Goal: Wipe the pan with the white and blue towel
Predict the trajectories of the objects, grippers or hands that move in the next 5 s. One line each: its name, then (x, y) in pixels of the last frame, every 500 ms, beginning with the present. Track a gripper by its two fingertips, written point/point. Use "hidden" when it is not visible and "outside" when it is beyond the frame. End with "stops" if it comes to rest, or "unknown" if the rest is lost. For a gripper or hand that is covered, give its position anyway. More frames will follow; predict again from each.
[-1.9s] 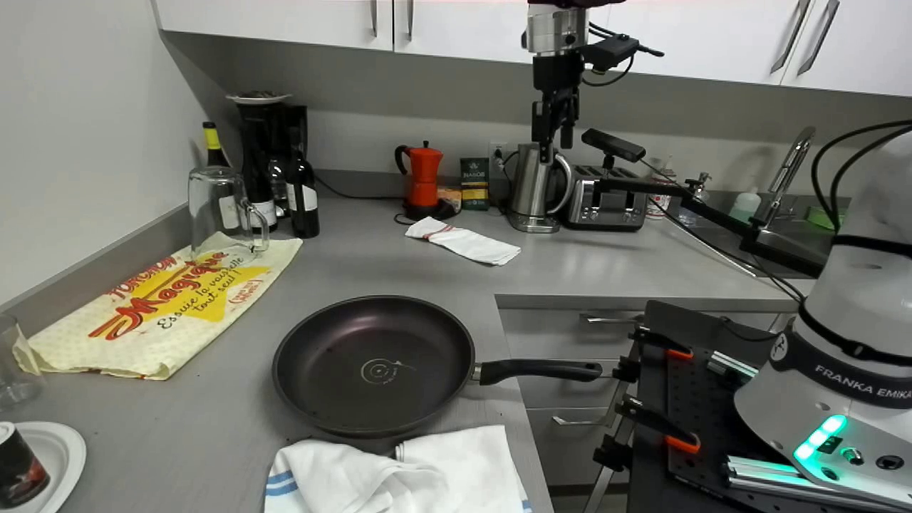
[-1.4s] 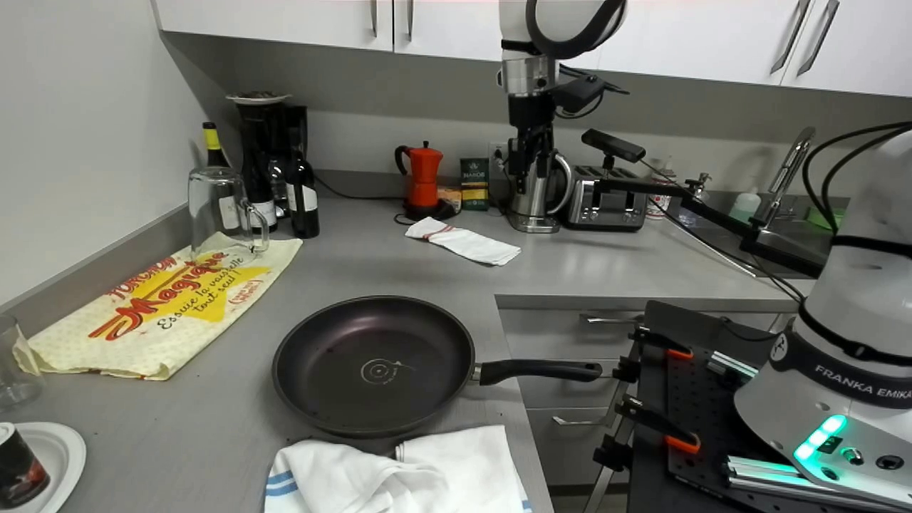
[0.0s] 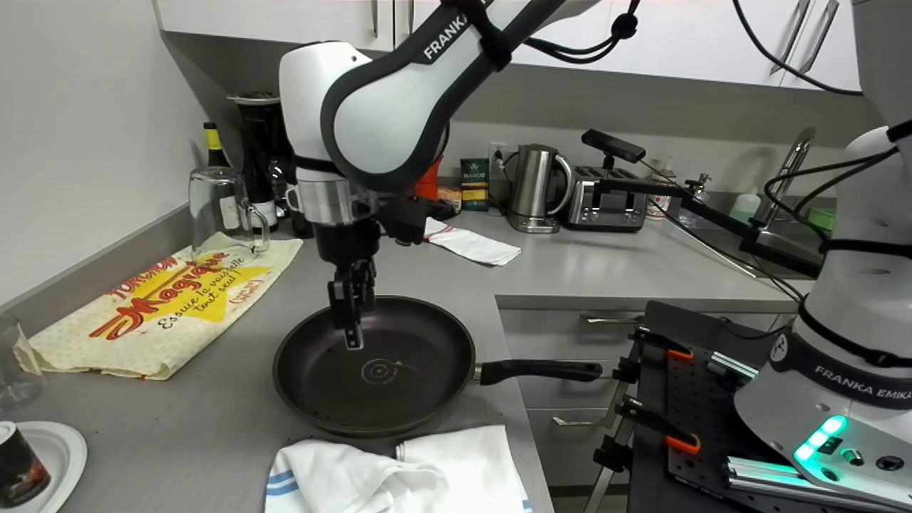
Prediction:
white towel with blue stripes: (355, 486) (355, 486) (355, 486) (355, 486) (355, 486) (355, 486) (355, 486) (355, 486) (355, 485) (354, 452) (351, 397)
gripper: (369, 310)/(357, 345) (348, 344)/(334, 385) (357, 383)/(346, 431) (361, 421)/(354, 479) (365, 438)/(357, 500) (352, 443)/(339, 506) (357, 452)/outside (359, 460)/(348, 511) (356, 464)/(352, 478) (352, 460)/(350, 468) (327, 400)/(324, 407)

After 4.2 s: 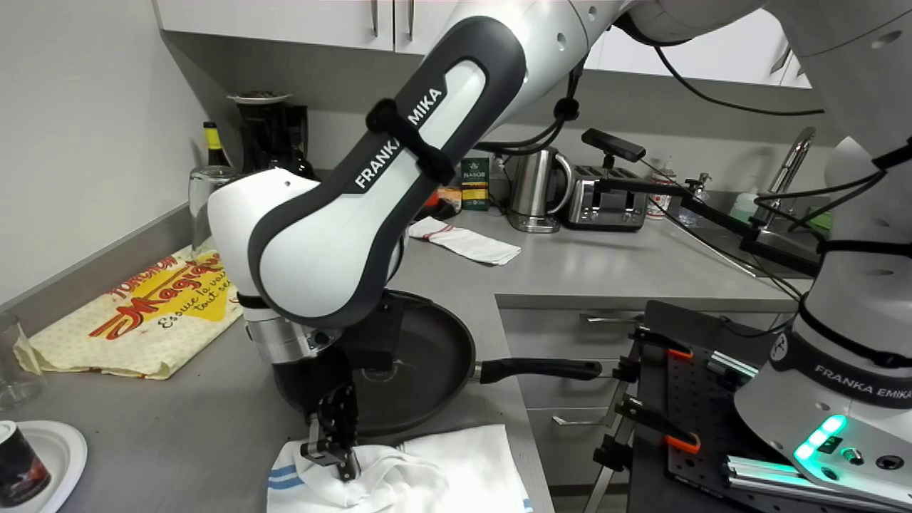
white towel with blue stripes: (355, 484) (353, 430) (351, 375) (354, 332) (368, 312) (388, 304) (402, 318) (406, 328) stops
gripper: (356, 465)/(354, 473) (344, 445)/(342, 452) (320, 362)/(317, 369) (341, 297)/(338, 302) (357, 282)/(354, 285) (373, 270)/(370, 274) (388, 297)/(387, 302) (393, 309)/(392, 314) (398, 303)/(398, 309) (400, 306)/(400, 312) (396, 311)/(396, 316)

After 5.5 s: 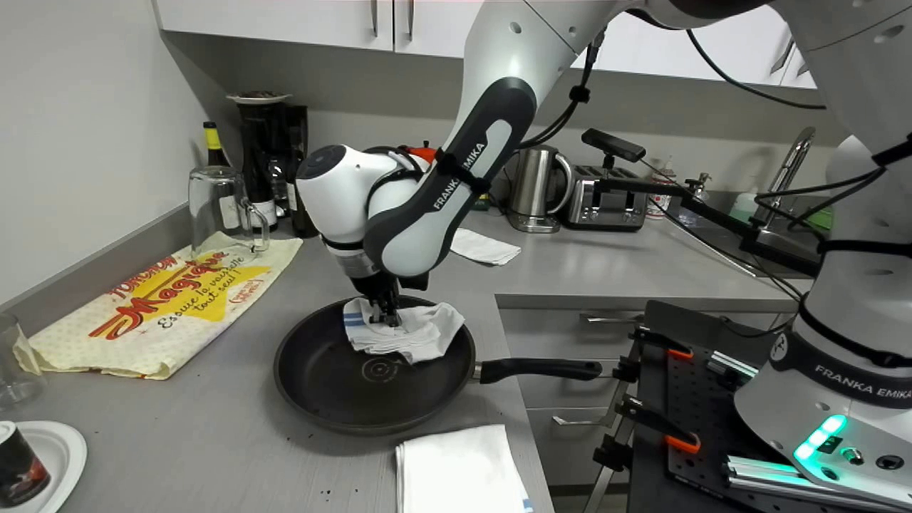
white towel with blue stripes: (403, 329) (394, 356) (383, 386) (381, 390) (378, 393) (375, 397) (363, 412) (352, 427) (336, 452) (332, 470) (338, 484)
gripper: (396, 317)/(395, 323) (388, 334)/(386, 340) (379, 366)/(376, 371) (379, 393)/(375, 398) (381, 404)/(377, 408) (362, 388)/(358, 392) (335, 380)/(331, 385) (331, 402)/(330, 410) (314, 423)/(315, 432) (308, 442)/(309, 452) (319, 463)/(319, 473)

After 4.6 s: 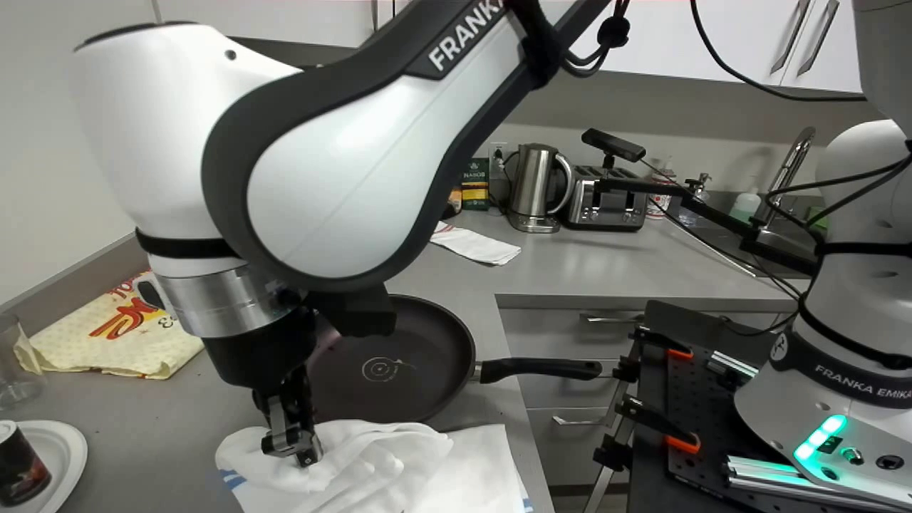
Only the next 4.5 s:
white towel with blue stripes: (332, 473) (340, 487) (347, 500) stops
gripper: (311, 445)/(311, 455) (320, 469)/(319, 479) (324, 483)/(322, 499) (315, 453)/(305, 510) (328, 377)/(322, 433) (396, 274)/(395, 304) (435, 220)/(439, 244) (439, 197)/(437, 221) (449, 184)/(440, 206) (451, 185)/(442, 206)

